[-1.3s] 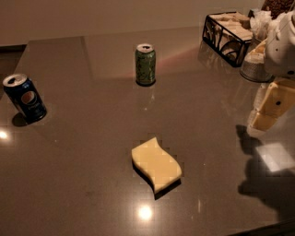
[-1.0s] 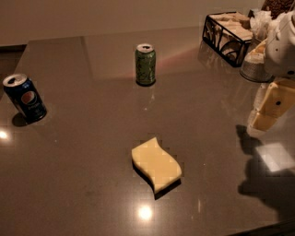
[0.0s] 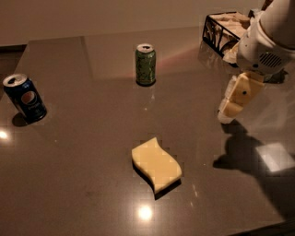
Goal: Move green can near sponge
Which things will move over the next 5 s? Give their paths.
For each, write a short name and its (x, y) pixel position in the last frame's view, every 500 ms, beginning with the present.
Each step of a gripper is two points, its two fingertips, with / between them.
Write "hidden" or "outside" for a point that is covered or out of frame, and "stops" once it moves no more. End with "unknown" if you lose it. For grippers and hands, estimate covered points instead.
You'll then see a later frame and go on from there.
green can: (146, 65) (146, 65) (146, 65) (146, 65) (146, 65) (146, 65) (146, 65) (146, 65) (149, 67) (153, 69) (158, 71)
robot gripper: (224, 120)/(225, 58) (205, 109)/(214, 53) (187, 97)/(204, 48) (171, 88)/(193, 43) (158, 81)/(182, 39) (149, 76)/(174, 37) (139, 75)/(164, 37) (134, 71)/(157, 39) (137, 71)/(156, 44) (144, 72)/(158, 50) (151, 73)/(160, 56)

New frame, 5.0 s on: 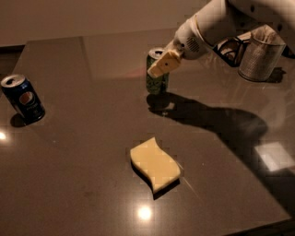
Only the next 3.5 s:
green can: (158, 71) (166, 84) (175, 97) (185, 113) (187, 123) (185, 130) (183, 136) (182, 138)
robot gripper: (151, 73)/(160, 56) (160, 87)/(169, 67) (170, 102)/(178, 77) (181, 119)/(187, 92) (184, 130)/(188, 101) (182, 137)/(185, 107) (180, 145)/(183, 113) (186, 162)/(184, 100)

